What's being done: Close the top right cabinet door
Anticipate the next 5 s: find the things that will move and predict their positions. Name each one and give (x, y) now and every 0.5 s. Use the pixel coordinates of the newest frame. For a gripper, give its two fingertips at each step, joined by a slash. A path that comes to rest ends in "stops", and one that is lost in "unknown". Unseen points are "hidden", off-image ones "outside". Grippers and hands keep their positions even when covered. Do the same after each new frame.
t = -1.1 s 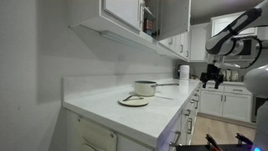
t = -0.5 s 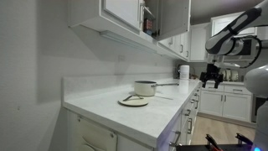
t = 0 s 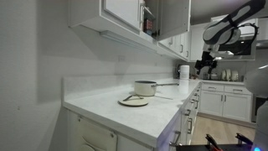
gripper: (208, 74)/(198, 75) (209, 56)/(198, 57) (216, 39)/(204, 41) (221, 30)/(208, 33) (222, 28)/(209, 32) (221, 32)/(210, 37) (216, 30)/(208, 35) (203, 31)/(197, 35) (197, 30)/(194, 32) (193, 27)/(193, 27) (188, 23)/(188, 23)

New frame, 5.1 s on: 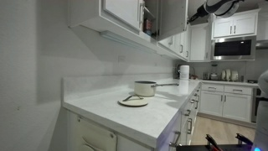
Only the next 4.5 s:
white cabinet door: (173, 17) (170, 17) (167, 16) (164, 16) (160, 16) (156, 16) (154, 16) (153, 17) stops
gripper: (186, 23)/(186, 23) (180, 24)/(180, 24) (175, 25)/(175, 25) (169, 28)/(169, 28) (163, 28)/(163, 29) (161, 30)/(161, 30) (162, 28)/(160, 31) (167, 27)/(161, 32) (178, 32)/(171, 35) (188, 33)/(180, 35)

